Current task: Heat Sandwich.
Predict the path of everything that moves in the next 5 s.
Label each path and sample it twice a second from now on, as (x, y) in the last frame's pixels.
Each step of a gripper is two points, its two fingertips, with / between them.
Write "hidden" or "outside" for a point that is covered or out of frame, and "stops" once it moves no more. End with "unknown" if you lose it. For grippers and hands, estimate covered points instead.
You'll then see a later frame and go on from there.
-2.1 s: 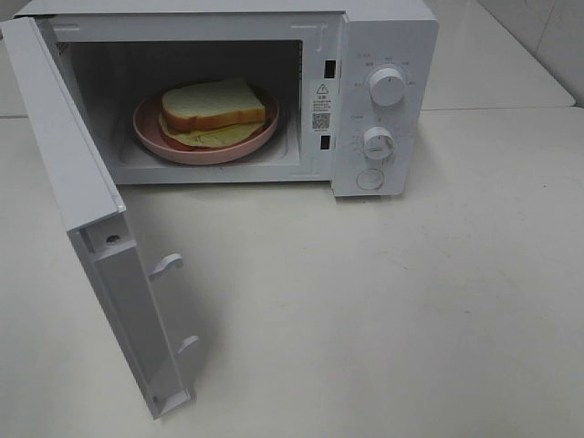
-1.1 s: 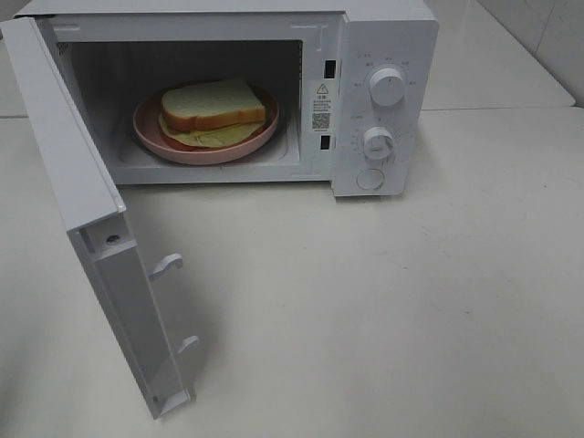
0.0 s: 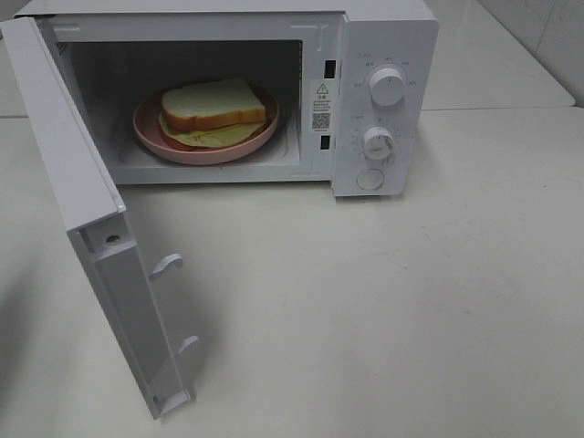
white microwave door: (93, 206) (93, 206) (110, 199) (166, 160) (188, 129) (190, 120) (189, 115) (189, 109) stops
left gripper: outside outside (53, 148)/(57, 153) (95, 131)/(101, 137) (161, 114)/(167, 118) (208, 99)/(215, 103) (251, 86)/(258, 89) (294, 72)/(301, 75) (294, 72)/(301, 75) (283, 79)/(290, 82) (287, 141)/(295, 146)

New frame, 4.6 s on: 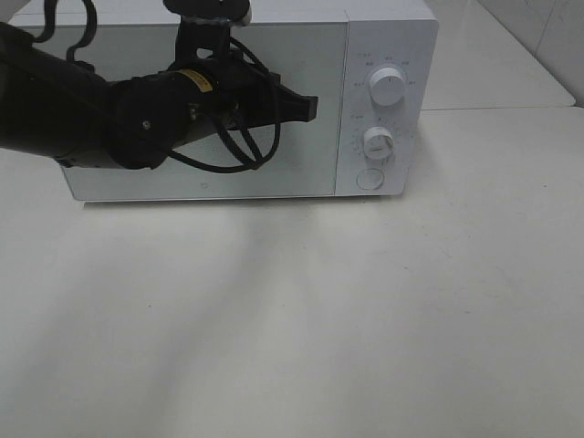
left gripper: (270, 78)/(277, 82) (291, 156)/(299, 162) (258, 255)/(267, 255) (195, 306)/(204, 303) outside outside outside outside outside outside outside

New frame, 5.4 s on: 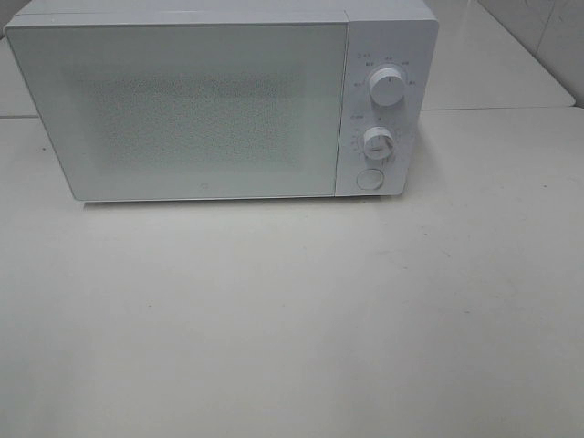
right gripper: outside outside outside outside outside outside outside outside (448, 130)/(522, 128) (396, 135)/(468, 135) (359, 134)/(427, 135)

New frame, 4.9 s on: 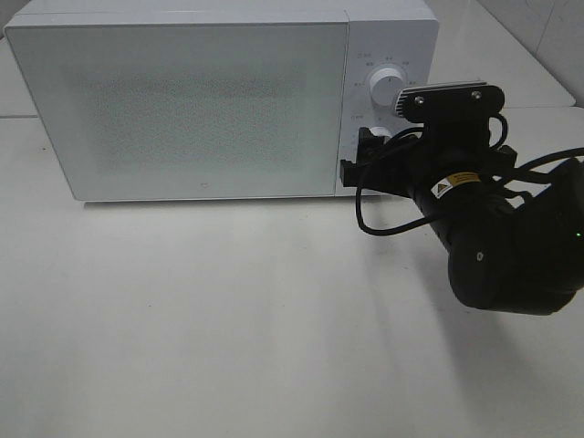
right gripper: (363, 134)/(433, 135) (348, 136)/(412, 137) (346, 140)/(407, 141) (352, 140)/(404, 141) (358, 140)/(398, 141) (364, 140)/(393, 142) (367, 136)/(390, 147) (370, 132)/(388, 152) (378, 129)/(379, 156) stops

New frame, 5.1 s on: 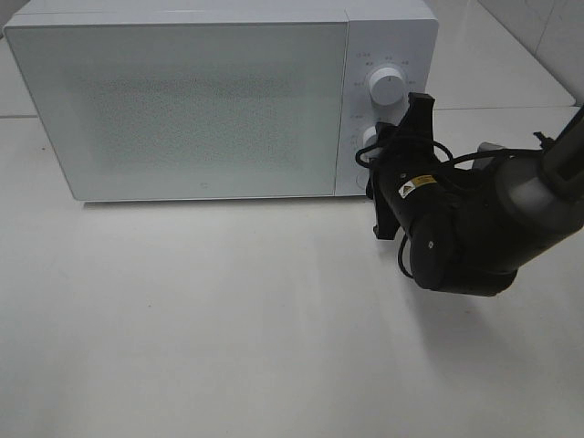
right gripper: (381, 129)/(376, 157) (381, 129)/(376, 157) (374, 119)/(367, 165) (366, 109)/(359, 172) (382, 125)/(377, 188) (388, 136)/(399, 200) (365, 166)/(389, 196) (363, 209)/(372, 196) (409, 260)/(415, 251) (529, 267)/(535, 260) outside

